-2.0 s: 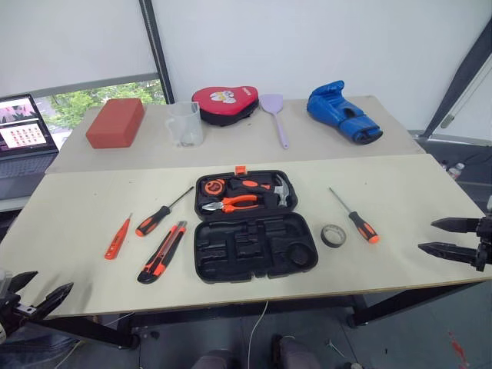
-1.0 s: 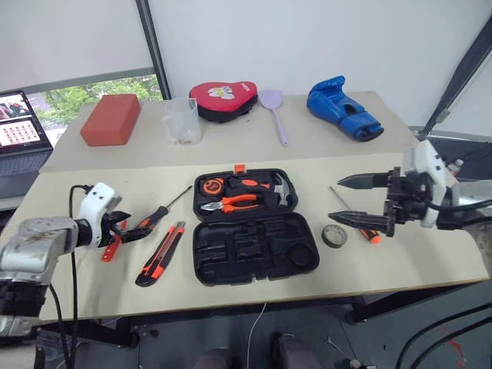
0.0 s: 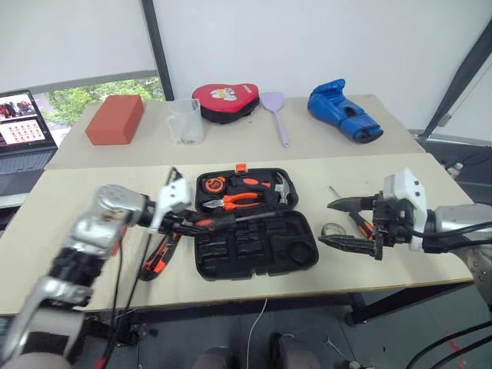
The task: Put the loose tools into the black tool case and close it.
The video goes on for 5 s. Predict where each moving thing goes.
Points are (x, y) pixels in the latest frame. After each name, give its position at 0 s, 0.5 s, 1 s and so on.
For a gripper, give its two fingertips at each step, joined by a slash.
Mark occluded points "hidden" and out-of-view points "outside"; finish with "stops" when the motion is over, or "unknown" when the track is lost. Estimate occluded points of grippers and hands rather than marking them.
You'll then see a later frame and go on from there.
black and orange screwdriver: (357, 218) (358, 218) (359, 218) (361, 220) (358, 219) (356, 219) (355, 218) (264, 219) (265, 228) (261, 229) (259, 230)
orange voltage tester pen: (118, 236) (118, 236) (118, 235) (122, 234) (119, 236) (117, 237) (115, 238) (116, 238) (111, 241) stops
orange and black utility knife: (163, 251) (163, 250) (164, 250) (166, 249) (164, 250) (162, 251) (161, 251) (161, 251) (157, 254) stops
black plastic tool case: (252, 224) (251, 222) (251, 219) (253, 220) (251, 219) (249, 220) (248, 220) (249, 220) (244, 220) stops
left gripper: (211, 220)/(211, 232) (223, 221)/(224, 228) (233, 218)/(234, 221) (237, 218)/(238, 223) (222, 189)/(225, 203) (222, 198)/(227, 226) (221, 205)/(224, 237) (197, 219)/(199, 251) (198, 217)/(201, 248) stops
right gripper: (327, 206)/(317, 238) (320, 207)/(310, 238) (316, 208)/(304, 240) (317, 205)/(304, 235) (370, 219)/(348, 237) (381, 224)/(361, 234) (366, 222)/(354, 227) (279, 212)/(277, 227) (277, 219)/(278, 237) (262, 221)/(265, 235) (251, 224)/(252, 228)

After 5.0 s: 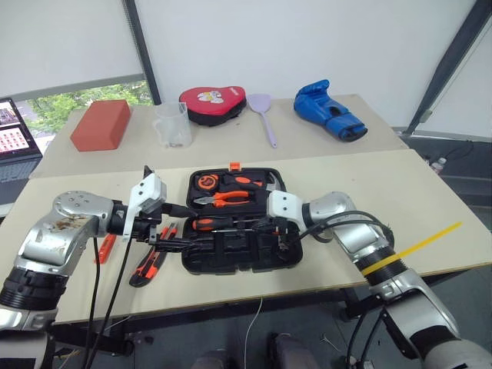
orange voltage tester pen: (108, 243) (112, 240) (109, 242) (118, 240) (123, 239) (124, 239) (124, 238) (121, 240) (189, 207) (221, 231) (221, 236)
left gripper: (198, 214)/(201, 246) (95, 254)/(121, 268) (94, 244)/(122, 249) (132, 214)/(142, 217) (163, 202)/(166, 207) (143, 213)/(153, 223) (124, 225)/(140, 240) (121, 235)/(127, 242) (186, 201)/(187, 211) (219, 226)/(218, 235) (221, 230)/(219, 241)
right gripper: (251, 224)/(252, 228) (251, 203)/(248, 233) (250, 202)/(246, 238) (261, 207)/(256, 243) (268, 211)/(263, 249) (263, 212)/(259, 250) (258, 213)/(255, 252) (257, 214)/(254, 252) (267, 222)/(264, 260) (268, 220)/(263, 257) (268, 214)/(261, 249)

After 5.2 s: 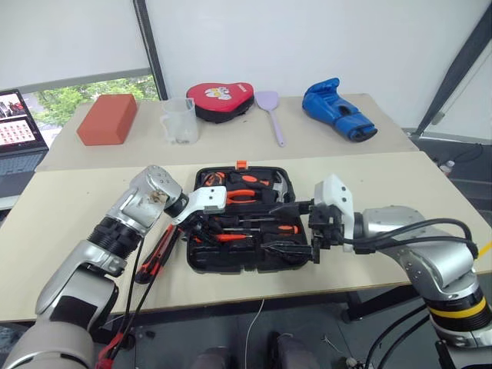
orange and black utility knife: (159, 252) (159, 252) (160, 252) (159, 252) (158, 253) (156, 255) (154, 256) (158, 254) (156, 251) (179, 236) (217, 239)
left gripper: (222, 232)/(219, 244) (228, 224)/(227, 230) (231, 234)/(231, 238) (236, 223)/(236, 226) (224, 219)/(224, 224) (207, 218)/(209, 226) (191, 218)/(194, 228) (129, 248)/(152, 269) (145, 248)/(163, 261) (169, 236)/(175, 249) (203, 234)/(203, 252)
right gripper: (268, 212)/(261, 246) (268, 213)/(261, 247) (268, 215)/(261, 249) (267, 217)/(259, 251) (265, 215)/(258, 249) (263, 212)/(256, 247) (261, 209)/(254, 244) (256, 219)/(255, 257) (254, 221)/(253, 260) (262, 229)/(261, 267) (270, 235)/(268, 273)

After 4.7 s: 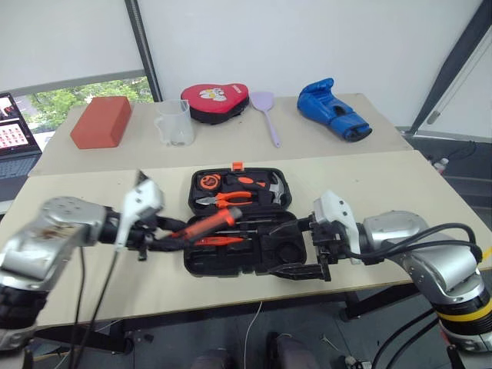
orange and black utility knife: (202, 228) (227, 247) (233, 256) stops
roll of black tape: hidden hidden hidden hidden hidden hidden hidden (330, 234) (328, 231) (326, 224) (297, 246)
left gripper: (190, 227)/(191, 244) (212, 239)/(211, 257) (231, 230)/(228, 256) (228, 240)/(227, 248) (227, 244)/(227, 248) (233, 245)/(232, 249) (236, 243)/(234, 249) (237, 221)/(232, 243) (236, 212)/(233, 247) stops
right gripper: (268, 234)/(268, 271) (271, 236)/(268, 275) (273, 238)/(269, 276) (272, 234)/(268, 271) (272, 231)/(267, 268) (273, 232)/(268, 268) (280, 233)/(274, 268) (314, 233)/(303, 264) (328, 230)/(314, 252) (322, 224)/(314, 232) (292, 244)/(290, 256)

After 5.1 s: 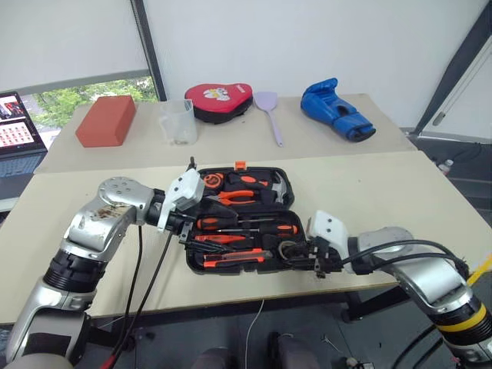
black and orange screwdriver: (229, 222) (229, 222) (229, 222) (231, 227) (233, 234) (235, 240) (238, 240) (246, 231) (251, 233) stops
black and orange screwdriver: (262, 230) (262, 230) (262, 230) (264, 235) (266, 241) (268, 247) (271, 247) (280, 237) (284, 240) (285, 239) (286, 236)
orange voltage tester pen: (220, 239) (220, 239) (220, 239) (221, 245) (223, 252) (225, 259) (228, 259) (239, 251) (244, 251) (245, 251) (244, 245)
orange and black utility knife: (233, 258) (233, 258) (233, 258) (234, 264) (236, 272) (238, 281) (241, 280) (254, 270) (258, 271) (259, 271) (258, 262)
roll of black tape: (290, 252) (289, 251) (290, 252) (293, 257) (296, 264) (300, 271) (303, 271) (312, 258) (317, 262) (318, 261) (319, 255)
black plastic tool case: (244, 221) (244, 221) (244, 221) (246, 225) (248, 232) (250, 238) (254, 238) (261, 224) (266, 221) (268, 221) (268, 217)
left gripper: (239, 214)/(235, 249) (211, 203)/(215, 233) (182, 231)/(183, 234) (193, 223)/(193, 226) (201, 209)/(201, 212) (208, 194)/(209, 198) (195, 198)/(195, 201) (198, 188)/(199, 191) (198, 179)/(200, 181) (194, 187)/(208, 192) (208, 188)/(211, 191)
right gripper: (285, 249)/(284, 263) (299, 219)/(295, 231) (301, 219)/(301, 221) (302, 212)/(302, 214) (303, 200)/(303, 203) (304, 189)/(304, 192) (292, 194)/(292, 198) (300, 181)/(301, 185) (311, 179)/(310, 184) stops

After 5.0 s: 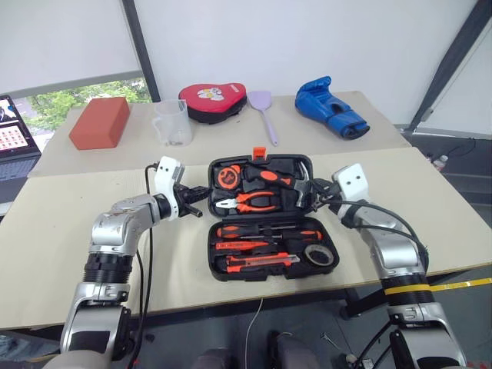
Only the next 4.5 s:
black and orange screwdriver: (252, 230) (251, 215) (241, 216) hidden hidden hidden hidden hidden hidden hidden
black and orange screwdriver: (286, 236) (283, 221) (273, 222) hidden hidden hidden hidden hidden hidden hidden
orange voltage tester pen: (244, 245) (244, 232) (234, 231) hidden hidden hidden hidden hidden hidden hidden
orange and black utility knife: (258, 262) (257, 251) (245, 248) hidden hidden hidden hidden hidden hidden hidden
roll of black tape: (319, 255) (313, 243) (302, 242) hidden hidden hidden hidden hidden hidden hidden
black plastic tool case: (268, 217) (267, 201) (259, 217) (268, 227) (271, 230) (267, 228) stops
left gripper: (208, 188)/(211, 191) (206, 173)/(209, 177) (193, 195)/(201, 202) (188, 190)/(192, 194) (210, 189)/(211, 192) (222, 202)/(223, 205) (250, 217)/(250, 220) (263, 224)/(263, 227) stops
right gripper: (313, 180)/(311, 184) (317, 163)/(315, 168) (323, 189)/(312, 196) (316, 256)/(312, 260) (306, 273)/(306, 276) (306, 242)/(306, 245) (306, 238)/(306, 241) (303, 241)/(303, 243) (305, 252)/(305, 254) (297, 246)/(297, 249)

